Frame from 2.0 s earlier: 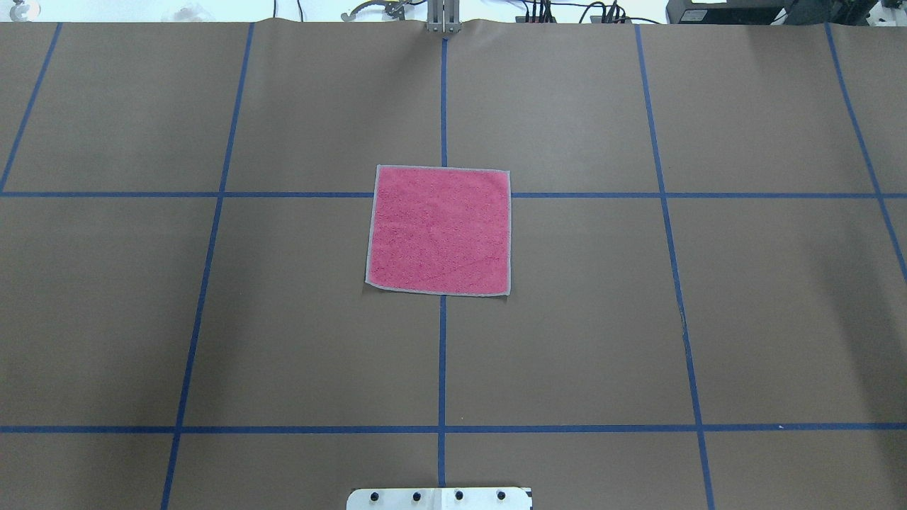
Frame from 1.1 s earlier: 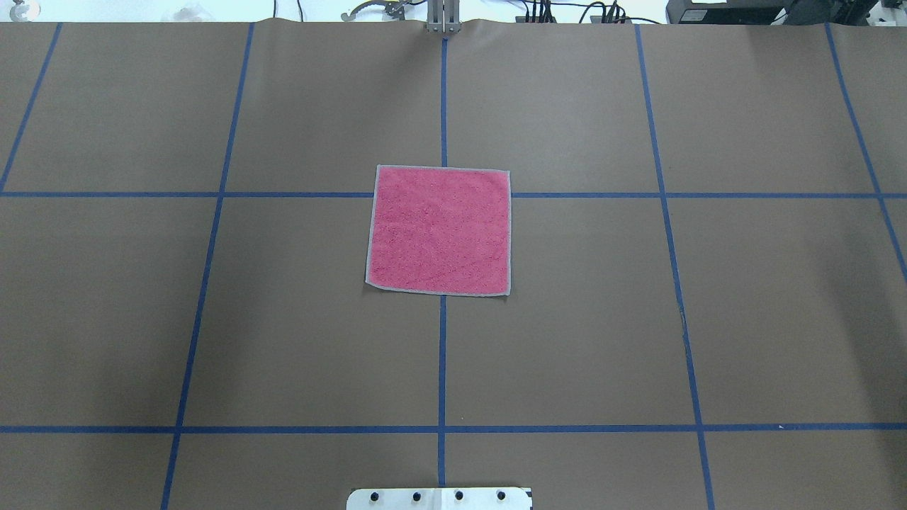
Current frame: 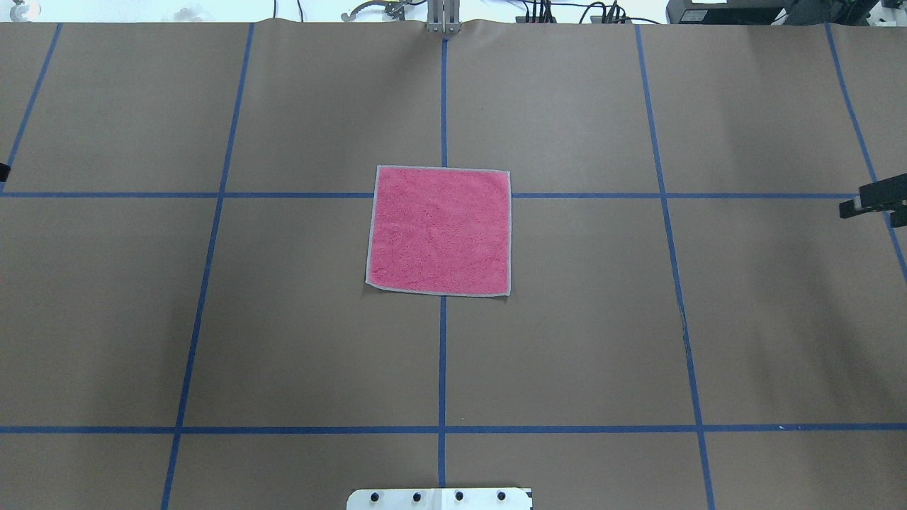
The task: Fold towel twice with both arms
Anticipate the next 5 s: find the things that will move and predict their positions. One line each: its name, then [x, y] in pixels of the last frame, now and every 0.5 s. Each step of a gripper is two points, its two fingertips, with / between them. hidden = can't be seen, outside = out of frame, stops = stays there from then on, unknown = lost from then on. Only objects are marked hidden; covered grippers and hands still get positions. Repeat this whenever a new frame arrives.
robot's left gripper: outside [65, 191]/[116, 179] [154, 205]/[205, 184] [243, 232]/[290, 206] [311, 249]/[352, 219] [342, 263]/[380, 233] [350, 271]/[383, 245] [361, 270]/[385, 253] [366, 282]/[389, 266] [368, 284]/[383, 273] [370, 282]/[379, 276]
robot's right gripper: [851, 212]/[900, 219] [738, 198]/[785, 219] [636, 198]/[678, 234] [570, 214]/[605, 256] [520, 224]/[554, 268] [493, 233]/[524, 277] [488, 241]/[518, 284] stops

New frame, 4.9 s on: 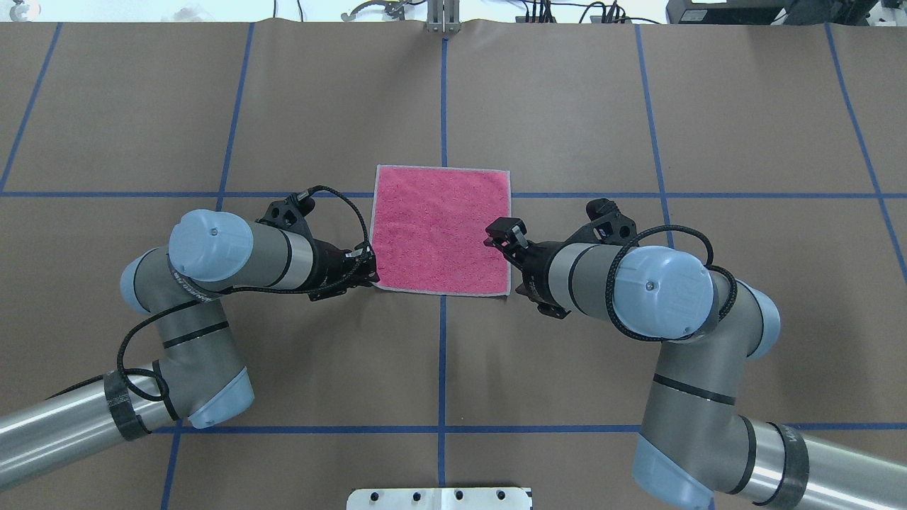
robot's right gripper: [491, 242]/[520, 285] [500, 256]/[531, 298] [506, 295]/[537, 332] [500, 290]/[522, 315] [500, 281]/[520, 304] [501, 278]/[521, 301] [501, 280]/[516, 297] [502, 281]/[517, 298] [505, 285]/[512, 294] [510, 288]/[510, 288] [514, 286]/[514, 286]

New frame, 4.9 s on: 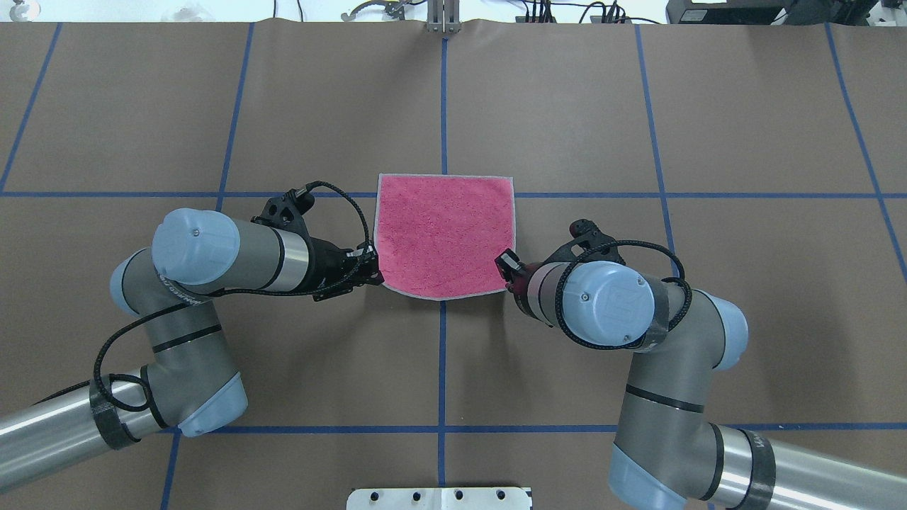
robot's left gripper: [380, 279]/[381, 278] [379, 286]/[379, 285] [379, 286]/[379, 286] [376, 272]/[376, 272] [383, 244]/[384, 244] [389, 224]/[389, 223] [386, 219]/[386, 218] [379, 213]/[379, 213] [384, 207]/[384, 207] stops
robot's right gripper: [513, 285]/[513, 286] [516, 293]/[516, 293] [519, 287]/[519, 287] [525, 270]/[525, 270] [527, 253]/[527, 253] [531, 238]/[531, 238] [523, 226]/[523, 226] [527, 219]/[527, 219] [523, 216]/[523, 217] stops

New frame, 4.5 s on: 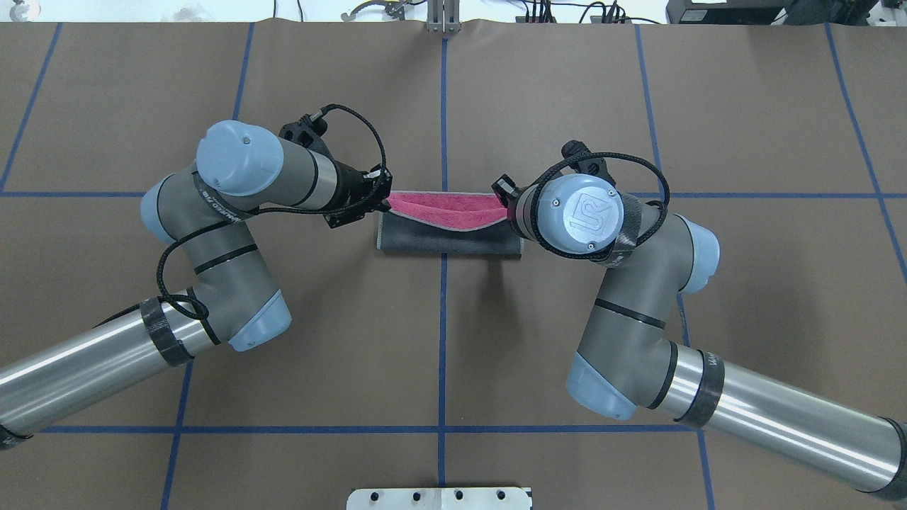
robot's left gripper: [386, 206]/[386, 206] [384, 207]/[384, 206] [377, 203]/[384, 197] [364, 194]/[387, 173] [360, 204]/[398, 174] [338, 204]/[381, 179] [300, 206]/[344, 186] [273, 215]/[317, 202] [279, 216]/[322, 203] [313, 197]/[357, 185] [330, 191]/[372, 179]
robot's right gripper: [515, 213]/[516, 213] [518, 213]/[518, 213] [524, 201]/[530, 208] [519, 175]/[550, 210] [511, 183]/[550, 217] [507, 200]/[554, 222] [509, 216]/[555, 230] [504, 213]/[545, 226] [515, 192]/[554, 208] [573, 162]/[615, 175] [638, 154]/[685, 159]

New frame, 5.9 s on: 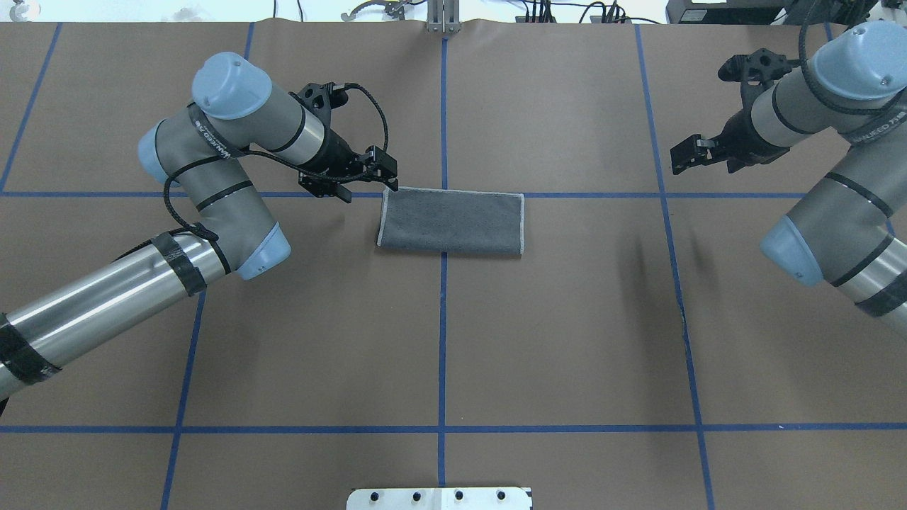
robot's left gripper: [353, 199]/[396, 188] [367, 207]/[406, 198] [375, 212]/[403, 206] [374, 213]/[401, 207] [376, 215]/[401, 209] [379, 219]/[403, 214] stops

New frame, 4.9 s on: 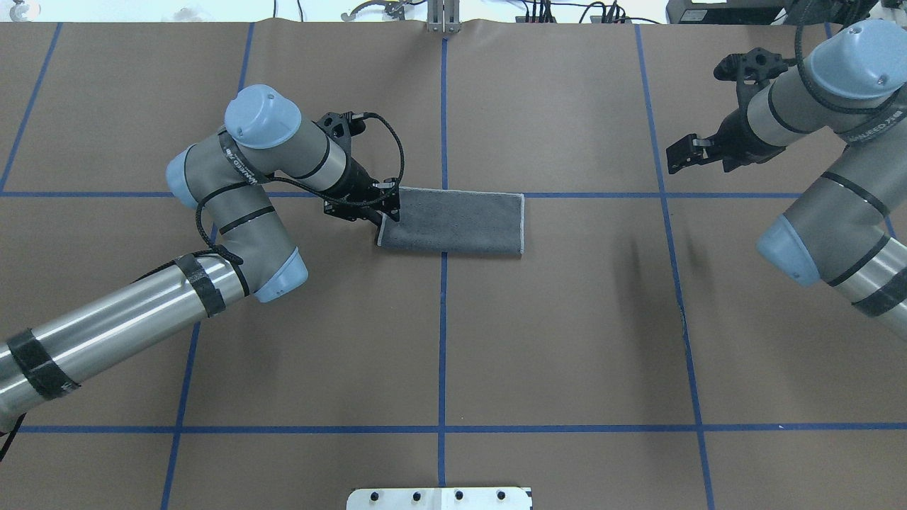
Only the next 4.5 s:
robot's left gripper: [380, 222]/[400, 217] [386, 222]/[396, 219] [389, 221]/[395, 219] [388, 220]/[398, 218] [371, 219]/[407, 209] [350, 236]/[386, 217] [354, 222]/[380, 193] [364, 237]/[387, 206] [374, 249]/[397, 219] [379, 251]/[397, 227]

